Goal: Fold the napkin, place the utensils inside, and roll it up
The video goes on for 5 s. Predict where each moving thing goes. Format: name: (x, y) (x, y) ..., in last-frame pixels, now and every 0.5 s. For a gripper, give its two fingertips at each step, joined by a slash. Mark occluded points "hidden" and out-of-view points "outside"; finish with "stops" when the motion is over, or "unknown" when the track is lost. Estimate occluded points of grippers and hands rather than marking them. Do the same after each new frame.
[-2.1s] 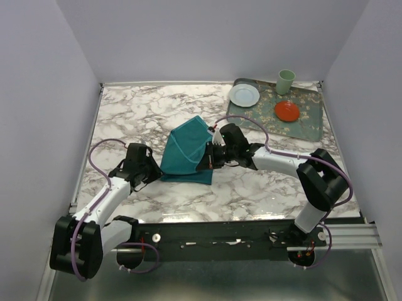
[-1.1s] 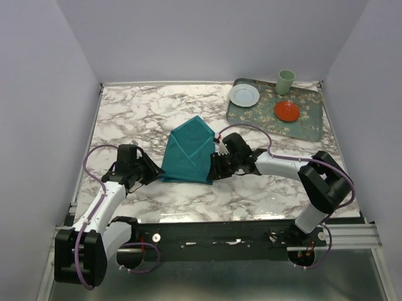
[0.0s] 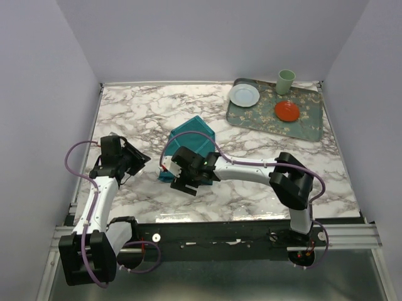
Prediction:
teal cloth napkin: (189, 154) (189, 154) (189, 154) (188, 154) (188, 156) (186, 159) stops
robot's left gripper: (144, 164)/(149, 158) (144, 165)/(149, 159) (144, 165)/(149, 160) (144, 166)/(149, 160) (148, 171)/(154, 164) (143, 173)/(150, 165) (146, 172)/(150, 167) (148, 177)/(152, 172) (155, 173)/(155, 173) (156, 175)/(156, 175) (152, 174)/(154, 172)
robot's right gripper: (188, 190)/(192, 173) (189, 187)/(193, 172) (190, 184)/(193, 172) (188, 177)/(189, 174) (184, 180)/(184, 179) (181, 186)/(182, 185) stops

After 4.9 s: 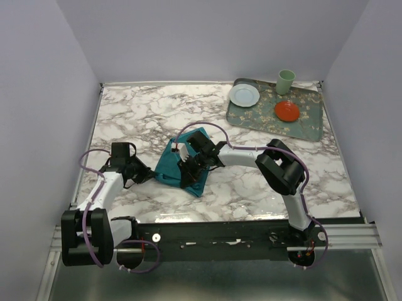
robot's left gripper: (154, 174)/(154, 173) (152, 173)/(154, 171) (151, 174)/(154, 172) (153, 174)/(154, 173) (150, 175)/(151, 174) (153, 175)/(154, 174) (160, 172)/(160, 172) (160, 175)/(160, 175) (157, 174)/(157, 174) (158, 175)/(158, 175) (152, 169)/(159, 165)

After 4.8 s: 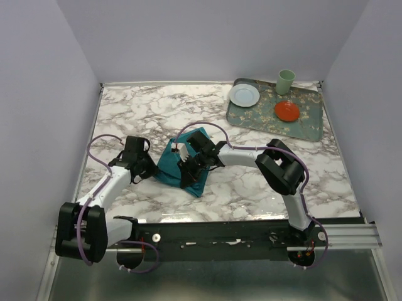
teal cloth napkin: (185, 162) (185, 163) (186, 164) (186, 164) (186, 165) (189, 166) (190, 167) (191, 168) (191, 168) (191, 168) (187, 167)
robot's left gripper: (157, 171)/(158, 170) (157, 171)/(162, 168) (160, 188)/(173, 175) (162, 186)/(171, 175) (163, 186)/(170, 176) (166, 182)/(166, 181) (167, 181)/(167, 180) (167, 181)/(167, 180) (167, 181)/(167, 180) (167, 181)/(167, 180) (153, 175)/(162, 165)
robot's right gripper: (182, 186)/(183, 186) (182, 188)/(183, 187) (183, 189)/(183, 189) (183, 189)/(183, 189) (183, 189)/(183, 189) (182, 189)/(183, 189) (186, 189)/(191, 182) (173, 191)/(181, 178) (174, 196)/(181, 184) (179, 190)/(180, 188) (177, 190)/(177, 190)

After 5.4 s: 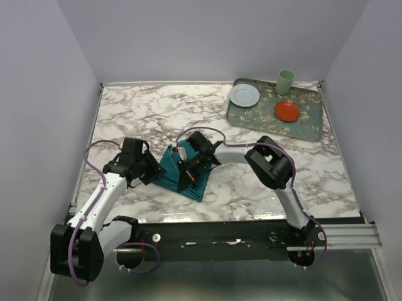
robot's left gripper: (158, 177)/(165, 171) (168, 175)/(168, 175) (169, 178)/(169, 178) (170, 176)/(170, 176) (170, 176)/(170, 176) (170, 176)/(170, 176) (170, 176)/(170, 176) (164, 170)/(164, 170) (156, 170)/(164, 165) (159, 192)/(167, 184) (164, 192)/(171, 183)
robot's right gripper: (179, 191)/(179, 191) (179, 192)/(179, 192) (180, 191)/(180, 191) (180, 182)/(183, 181) (190, 179)/(197, 172) (182, 193)/(185, 183) (181, 192)/(184, 183) (178, 188)/(178, 187) (178, 189)/(178, 188) stops

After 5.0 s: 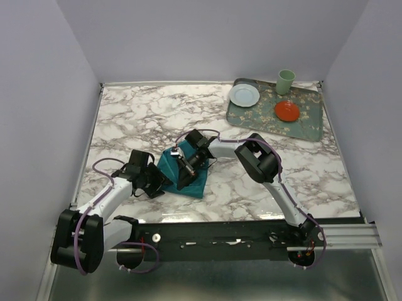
robot's left gripper: (164, 192)/(171, 183) (169, 186)/(171, 182) (169, 183)/(169, 183) (168, 185)/(168, 185) (167, 187)/(167, 187) (167, 187)/(167, 187) (167, 187)/(167, 187) (159, 185)/(166, 177) (154, 185)/(167, 172) (160, 193)/(172, 182) (165, 185)/(169, 180)
robot's right gripper: (178, 190)/(179, 190) (178, 190)/(179, 190) (178, 189)/(179, 189) (179, 180)/(186, 172) (173, 192)/(178, 181) (173, 198)/(178, 188) (175, 193)/(176, 190) (174, 192)/(174, 191) (176, 189)/(177, 189) (177, 193)/(178, 193) (176, 192)/(177, 192)

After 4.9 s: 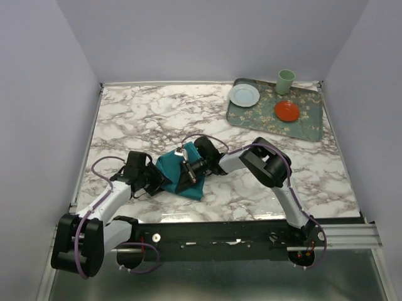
robot's left gripper: (164, 187)/(170, 181) (168, 182)/(170, 179) (167, 185)/(168, 184) (167, 185)/(168, 183) (167, 185)/(168, 185) (155, 188)/(165, 178) (155, 184)/(167, 173) (158, 186)/(169, 176) (158, 184)/(169, 174) (163, 180)/(169, 174) (166, 177)/(168, 175)
robot's right gripper: (176, 192)/(177, 192) (178, 190)/(179, 190) (178, 189)/(185, 181) (173, 197)/(179, 186) (177, 193)/(178, 191) (171, 192)/(172, 191) (177, 185)/(177, 185) (175, 188)/(175, 188) (176, 185)/(176, 185) stops

